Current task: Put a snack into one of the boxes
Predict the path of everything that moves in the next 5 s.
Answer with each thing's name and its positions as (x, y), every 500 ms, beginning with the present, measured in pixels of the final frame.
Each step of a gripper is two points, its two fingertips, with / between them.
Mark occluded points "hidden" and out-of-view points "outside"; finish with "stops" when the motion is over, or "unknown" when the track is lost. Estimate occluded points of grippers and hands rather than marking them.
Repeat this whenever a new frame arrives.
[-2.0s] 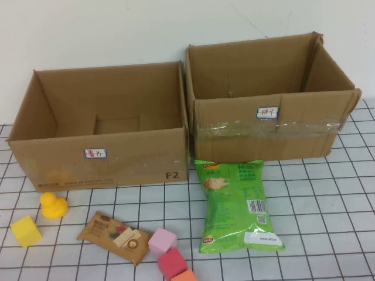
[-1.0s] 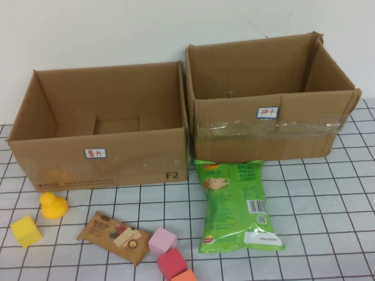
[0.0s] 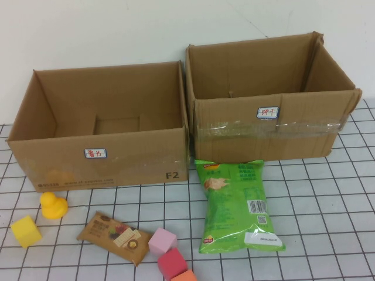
brown biscuit packet: (115, 238) (115, 238) (115, 238) (115, 238) (115, 237) (115, 236) (114, 234) (114, 238) (110, 244) (110, 248) (109, 248)
robot's left gripper: outside outside (50, 233)/(50, 233) (95, 221)/(95, 221) (123, 220)/(134, 239) (145, 220)/(148, 251) (145, 222)/(143, 252) (153, 225)/(154, 255) (150, 225)/(153, 237) (146, 204)/(155, 241) (140, 211)/(149, 248)

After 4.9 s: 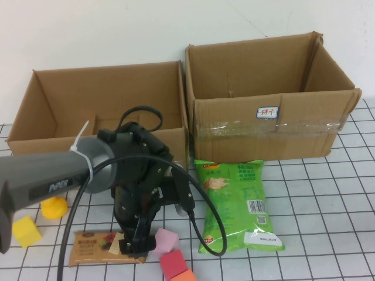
brown biscuit packet: (109, 248) (108, 248) (108, 248) (108, 248) (108, 250) (108, 257) (150, 172) (191, 87) (228, 28) hidden hidden
robot's left gripper: (140, 211)/(149, 248) (141, 208)/(152, 245) (128, 228)/(134, 268) (122, 225)/(133, 262) (123, 231)/(135, 267) (124, 241)/(134, 264) (140, 183)/(156, 203) (207, 69)/(233, 75) (227, 14)/(253, 15) (228, 22)/(263, 24) outside/(221, 0)
robot's right gripper: outside outside outside outside outside outside outside outside outside outside (366, 231)/(370, 228)

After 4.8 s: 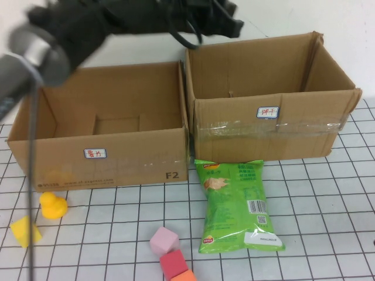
green chip bag: (237, 207) (237, 207) (237, 207) (236, 207) (235, 207) (235, 206) (228, 207) (209, 208) (163, 150) (121, 100) (124, 118)
robot's left gripper: outside (165, 26)/(165, 26) (77, 172)/(77, 172) (25, 234)/(25, 234) (27, 240)/(27, 240) (27, 247)/(27, 247) (28, 250)/(28, 250) (28, 250)/(28, 250) (28, 250)/(28, 250) (28, 255)/(28, 255) (27, 256)/(27, 256)
robot's right gripper: outside (320, 203)/(343, 195) (281, 223)/(296, 219) (269, 225)/(282, 224) (251, 217)/(264, 214) (256, 220)/(261, 219) (249, 215)/(250, 215) (247, 186)/(247, 186) (185, 137)/(185, 137) (130, 25)/(131, 25) (117, 53)/(129, 46)

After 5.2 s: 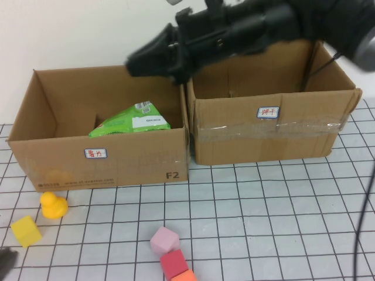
robot's left gripper: (19, 251)/(19, 251) outside (9, 251)/(9, 251) (10, 254)/(10, 254) (9, 266)/(9, 266) outside outside stops
robot's right gripper: (132, 55)/(134, 52) (281, 67)/(282, 67) (350, 159)/(350, 158) outside outside outside outside outside outside outside outside

